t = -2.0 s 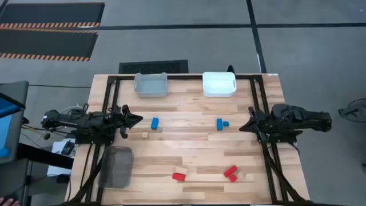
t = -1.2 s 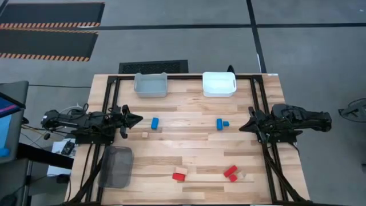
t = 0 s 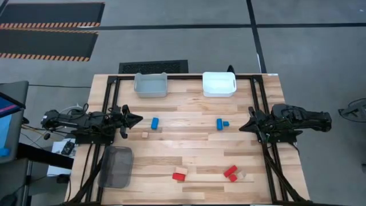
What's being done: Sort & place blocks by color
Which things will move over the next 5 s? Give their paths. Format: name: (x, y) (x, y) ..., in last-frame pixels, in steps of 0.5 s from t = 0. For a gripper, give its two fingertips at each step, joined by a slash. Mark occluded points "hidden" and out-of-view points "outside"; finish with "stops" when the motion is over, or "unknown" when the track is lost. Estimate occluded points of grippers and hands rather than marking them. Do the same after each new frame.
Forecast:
robot's left gripper: (143, 118)/(143, 118) (141, 109)/(141, 109) (134, 99)/(134, 99) (136, 100)/(136, 100) (134, 98)/(134, 98) (136, 98)/(136, 99) (141, 102)/(142, 103) (140, 102)/(141, 103) (138, 101)/(140, 102) (144, 113)/(145, 116) (143, 113)/(144, 116)
robot's right gripper: (239, 130)/(239, 129) (239, 127)/(238, 126) (237, 122)/(237, 121) (230, 106)/(230, 106) (232, 95)/(233, 95) (227, 94)/(230, 92) (221, 111)/(225, 108) (224, 117)/(227, 113) (221, 108)/(224, 104) (229, 125)/(231, 120) (227, 127)/(229, 122)

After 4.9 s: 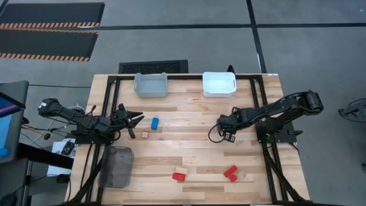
short blue cylinder: hidden hidden hidden hidden (208, 116) (189, 103) (167, 91) (159, 86) (156, 84) hidden hidden
robot's right gripper: (228, 127)/(230, 122) (226, 125)/(228, 121) (227, 126)/(228, 123) (226, 124)/(226, 123) (217, 117)/(217, 117) (192, 105)/(192, 105) (169, 90)/(169, 90) (162, 87)/(162, 87) (159, 84)/(159, 84) (161, 85)/(161, 85) (161, 86)/(162, 84)

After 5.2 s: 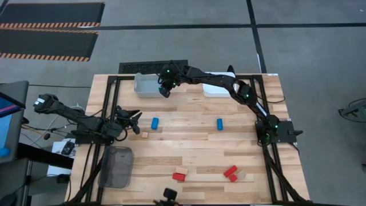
robot's right gripper: (160, 88)/(162, 85) (172, 108)/(173, 105) (198, 111)/(200, 109) (215, 112)/(221, 107) (216, 122)/(223, 117) (216, 129)/(223, 123) (216, 129)/(221, 124) (211, 129)/(215, 125) (211, 128)/(214, 125) (214, 130)/(218, 125) (217, 133)/(220, 129)

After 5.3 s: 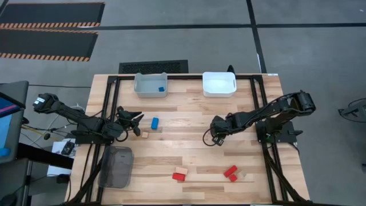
long blue cylinder: hidden hidden hidden hidden (208, 126) hidden (195, 126) (190, 131) (187, 132) (187, 130) (187, 128)
robot's left gripper: (142, 113)/(144, 115) (142, 113)/(144, 115) (143, 112)/(146, 117) (147, 114)/(151, 121) (156, 117)/(160, 125) (172, 123)/(175, 132) (180, 122)/(182, 132) (185, 123)/(187, 136) (187, 127)/(187, 134) (187, 128)/(187, 131) (187, 126)/(187, 130)
robot's right gripper: (217, 133)/(220, 129) (215, 134)/(218, 128) (213, 130)/(214, 128) (205, 127)/(206, 126) (209, 126)/(214, 119) (210, 130)/(214, 123) (196, 130)/(198, 127) (189, 134)/(190, 130) (188, 136)/(189, 132) (188, 137)/(190, 129) (190, 135)/(193, 125)

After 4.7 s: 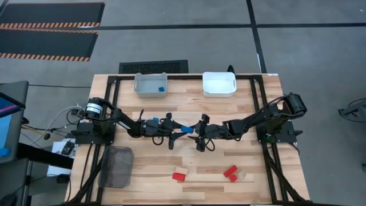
long blue cylinder: (187, 129) (186, 125) (177, 109) (157, 87) (150, 82) (153, 85) (157, 84) stops
robot's left gripper: (187, 127)/(187, 131) (187, 126)/(187, 130) (175, 105)/(177, 108) (155, 85)/(158, 87) (147, 81)/(151, 82) (146, 80)/(153, 83) (150, 86)/(158, 91) (146, 102)/(153, 107) (144, 103)/(151, 108) stops
robot's right gripper: (188, 138)/(190, 128) (190, 135)/(193, 126) (195, 130)/(199, 122) (195, 129)/(199, 121) (195, 129)/(199, 121) (195, 129)/(199, 121) (193, 128)/(197, 120) (182, 118)/(186, 110) (164, 123)/(167, 113) (156, 128)/(158, 118) (155, 126)/(159, 114)

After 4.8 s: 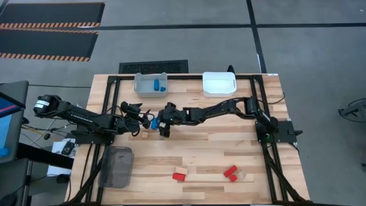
robot's right gripper: (155, 126)/(159, 113) (155, 124)/(160, 112) (156, 127)/(160, 115) (156, 128)/(160, 115) (154, 127)/(157, 114) (153, 126)/(157, 114) (153, 128)/(156, 115) (153, 129)/(157, 116) (157, 128)/(162, 117) (152, 123)/(157, 113) (150, 121)/(156, 111)

